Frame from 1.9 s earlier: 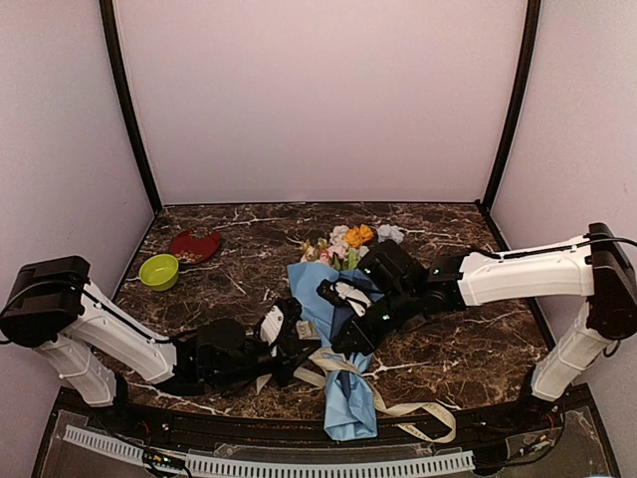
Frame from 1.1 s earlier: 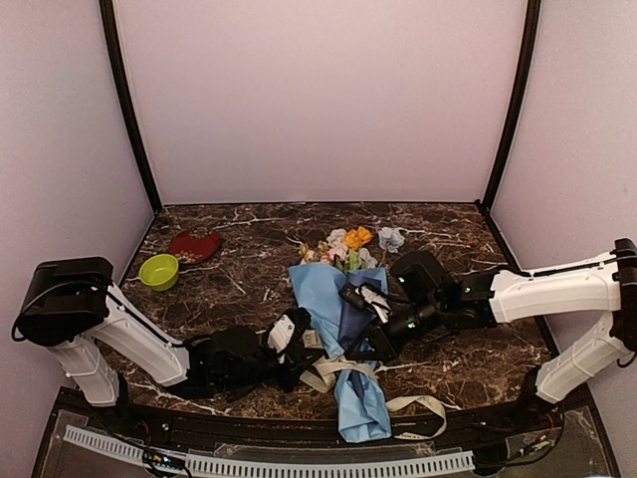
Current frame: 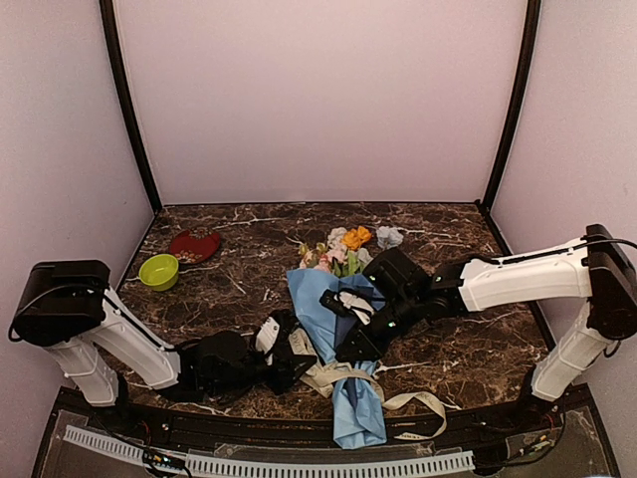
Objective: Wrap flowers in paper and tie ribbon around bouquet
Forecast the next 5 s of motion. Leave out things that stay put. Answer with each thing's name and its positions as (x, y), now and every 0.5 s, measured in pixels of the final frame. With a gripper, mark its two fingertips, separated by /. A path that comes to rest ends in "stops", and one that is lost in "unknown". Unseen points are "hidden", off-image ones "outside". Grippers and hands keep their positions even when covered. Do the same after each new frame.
robot's left gripper: (306, 349)/(316, 359) (273, 321)/(295, 342) (316, 347)/(329, 380) (326, 349)/(336, 376) (321, 340)/(332, 371) (333, 350)/(339, 368) (329, 341)/(338, 360) (335, 343)/(337, 346) (336, 345)/(337, 346) (334, 346)/(336, 349) (328, 342)/(336, 356)
robot's right gripper: (338, 359)/(339, 357) (338, 363)/(342, 357) (339, 362)/(339, 361) (338, 362)/(339, 362) (338, 362)/(338, 362) (339, 363)/(339, 362) (337, 361)/(337, 361) (337, 364)/(339, 361) (344, 340)/(346, 339) (338, 360)/(341, 357) (334, 359)/(339, 356)

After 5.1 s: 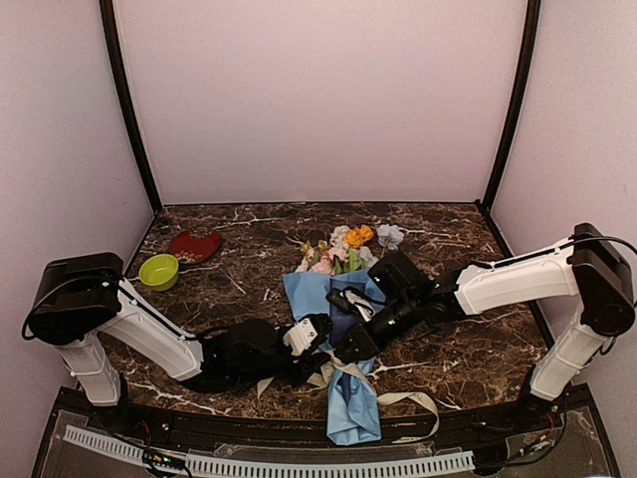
flower bouquet in blue paper: (342, 321) (343, 320) (343, 320) (343, 320) (343, 320) (343, 320) (343, 320) (345, 315) (347, 309) (350, 303) (352, 302)
cream printed ribbon: (362, 382) (362, 382) (361, 381) (358, 377) (356, 376) (356, 376) (357, 373) (356, 369) (355, 365) (354, 361) (359, 360)
robot's left gripper: (327, 341)/(336, 356) (323, 342)/(331, 357) (320, 342)/(329, 360) (315, 329)/(330, 365) (272, 334)/(288, 370) (300, 338)/(308, 362) (299, 353)/(299, 354) (279, 363)/(279, 364) (281, 358)/(281, 359) (281, 354)/(281, 354) (252, 331)/(277, 356)
robot's right gripper: (333, 359)/(339, 356) (336, 356)/(336, 356) (339, 350)/(339, 350) (344, 345)/(344, 345) (343, 343)/(343, 343) (342, 343)/(343, 343) (349, 333)/(349, 333) (395, 335)/(395, 335) (418, 335)/(418, 335) (417, 337)/(417, 337) (421, 311)/(450, 323)

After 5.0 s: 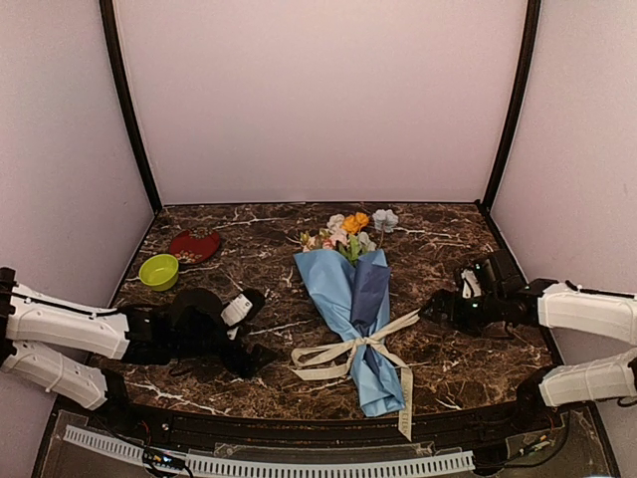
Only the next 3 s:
cream printed ribbon: (359, 360) (371, 352) (363, 355) (355, 359) (350, 361) stops
robot's left gripper: (252, 331)/(277, 356) (206, 257)/(243, 269) (178, 281)/(216, 288) (175, 283)/(214, 289) (150, 278)/(188, 276) (142, 260)/(179, 261) (136, 266)/(172, 266)
robot's right gripper: (421, 311)/(450, 323) (458, 218)/(489, 235) (429, 300)/(460, 309) (379, 331)/(414, 334) (485, 225)/(513, 245) (508, 249)/(535, 267) (494, 244)/(522, 251)

